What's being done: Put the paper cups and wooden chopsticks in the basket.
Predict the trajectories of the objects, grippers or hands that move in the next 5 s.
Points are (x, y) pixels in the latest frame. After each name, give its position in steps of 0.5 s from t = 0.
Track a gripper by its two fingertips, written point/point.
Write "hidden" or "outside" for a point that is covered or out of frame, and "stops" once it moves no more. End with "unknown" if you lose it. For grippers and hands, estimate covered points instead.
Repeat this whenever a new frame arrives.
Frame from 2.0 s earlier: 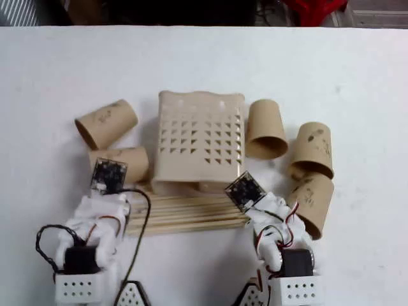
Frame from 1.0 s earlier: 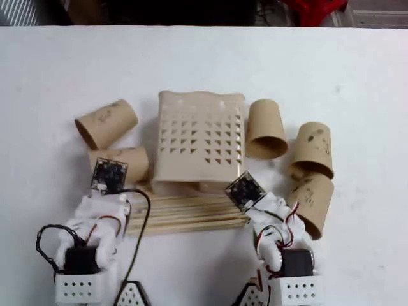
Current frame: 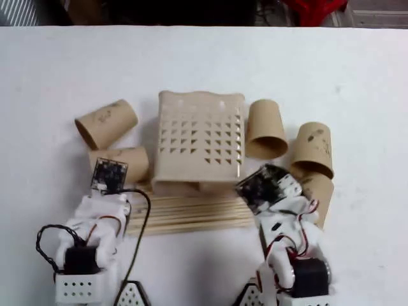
beige plastic basket: (200, 143) (200, 143) (200, 143) (200, 143) (201, 146) (203, 148) (201, 153) (198, 157) stops
right gripper: (252, 203)/(275, 180) (243, 136)/(259, 129) (232, 97)/(249, 96) (229, 96)/(245, 94) (232, 98)/(248, 97) (236, 101)/(251, 100) (239, 102)/(254, 101) (237, 99)/(253, 97) (231, 99)/(247, 97) (221, 122)/(236, 116) (221, 183)/(233, 174)

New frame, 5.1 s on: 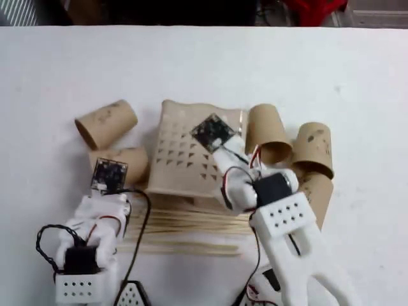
beige plastic basket: (198, 157) (197, 141) (200, 119) (201, 118) (200, 120) (201, 126) (203, 131) (204, 134) (203, 137) (202, 140) (201, 142)
brown paper cup: (106, 124) (105, 123) (103, 120) (99, 117) (97, 114) stops
brown paper cup: (118, 168) (116, 165) (114, 160) (112, 156) stops
left gripper: (112, 191)/(119, 193) (112, 191)/(119, 193) (112, 191)/(119, 193) (112, 191)/(119, 193) (112, 191)/(119, 193) (112, 191)/(119, 193) (112, 191)/(119, 193) (113, 176)/(125, 177) (114, 138)/(141, 139) (115, 100)/(158, 100) (124, 89)/(171, 90)
right gripper: (221, 197)/(233, 187) (218, 179)/(231, 170) (220, 150)/(233, 141) (218, 147)/(230, 139) (210, 161)/(220, 153) (213, 173)/(220, 167) (218, 184)/(223, 179) (222, 190)/(227, 186) (224, 193)/(229, 188) (225, 195)/(230, 190) (228, 201)/(234, 196)

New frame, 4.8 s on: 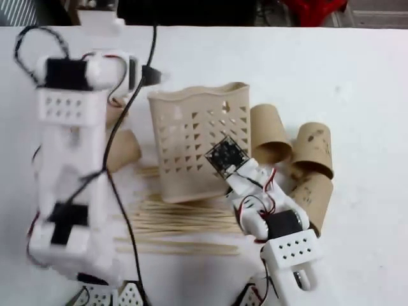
beige plastic basket: (201, 142) (200, 142) (200, 145) (203, 145) (208, 134) (203, 110) (198, 90) (194, 86) (189, 68) (184, 70) (175, 69)
pile of wooden chopsticks: (191, 215) (191, 221) (191, 224) (191, 224) (191, 223) stops
left gripper: (116, 78)/(168, 77) (137, 107)/(176, 110) (150, 130)/(176, 136) (154, 133)/(174, 140) (160, 129)/(175, 134) (157, 113)/(163, 116) (154, 99)/(160, 101) (151, 96)/(157, 97) (145, 81)/(151, 83) (143, 88)/(149, 90) (140, 97)/(146, 100)
right gripper: (226, 196)/(231, 191) (231, 208)/(238, 203) (235, 215)/(242, 210) (236, 214)/(243, 209) (243, 209)/(250, 204) (246, 205)/(254, 201) (252, 204)/(260, 200) (267, 199)/(276, 196) stops

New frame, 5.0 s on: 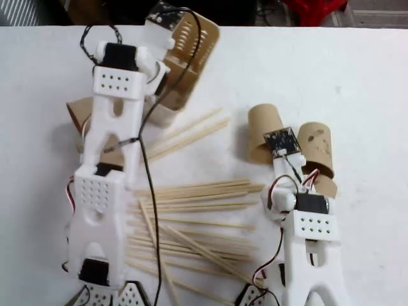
beige plastic basket: (175, 69) (186, 70) (190, 72) (186, 70) (186, 70) (186, 70) (186, 70) (187, 71) (192, 75) (198, 79) (205, 80)
left gripper: (140, 97)/(146, 100) (149, 99)/(155, 103) (143, 80)/(156, 84) (125, 65)/(150, 70) (72, 88)/(94, 87) (60, 116)/(82, 111) (65, 117)/(85, 112) stops
right gripper: (268, 199)/(277, 196) (268, 199)/(277, 196) (268, 199)/(277, 196) (270, 190)/(279, 187) (244, 115)/(255, 111) (216, 73)/(230, 67) (184, 75)/(199, 66) (178, 79)/(193, 69) (175, 83)/(187, 75) (173, 87)/(182, 80) (174, 85)/(181, 80)

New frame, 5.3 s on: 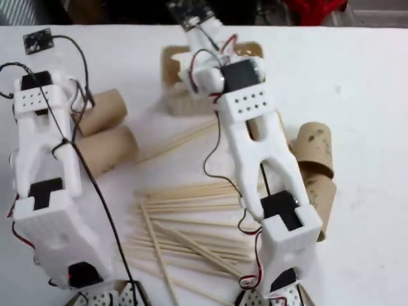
brown paper cup: (312, 152) (312, 152) (312, 152) (312, 152) (312, 152) (312, 152) (316, 155) (334, 137) (314, 98) (267, 57) (239, 34)
brown paper cup: (312, 207) (312, 207) (312, 207) (310, 207) (308, 207) (305, 207) (311, 215) (323, 225) (329, 228) (332, 229) (334, 229)
right gripper: (183, 68)/(190, 64) (193, 77)/(207, 70) (218, 104)/(232, 96) (281, 154)/(294, 144) (304, 174)/(321, 160) (299, 173)/(330, 156) (308, 177)/(342, 161) (330, 156)/(358, 146) (316, 112)/(337, 108) (275, 67)/(291, 66) (250, 40)/(264, 40)

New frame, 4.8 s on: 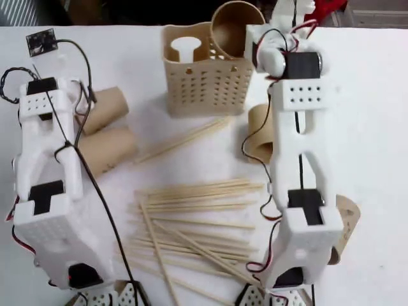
brown paper cup: (238, 32) (239, 36) (237, 36) (237, 27) (233, 37) (231, 46) stops
brown paper cup: (334, 229) (334, 229) (334, 229) (334, 229) (334, 229) (334, 229) (334, 229) (333, 229) (327, 226) (326, 225) (330, 222)
right gripper: (250, 40)/(263, 40) (251, 40)/(264, 40) (237, 36)/(258, 32) (235, 24)/(255, 20) (235, 23)/(256, 18) (236, 27)/(257, 22) (264, 53)/(285, 50) (318, 128)/(337, 124) (307, 222)/(323, 208) (321, 233)/(340, 216) (324, 227)/(349, 207)

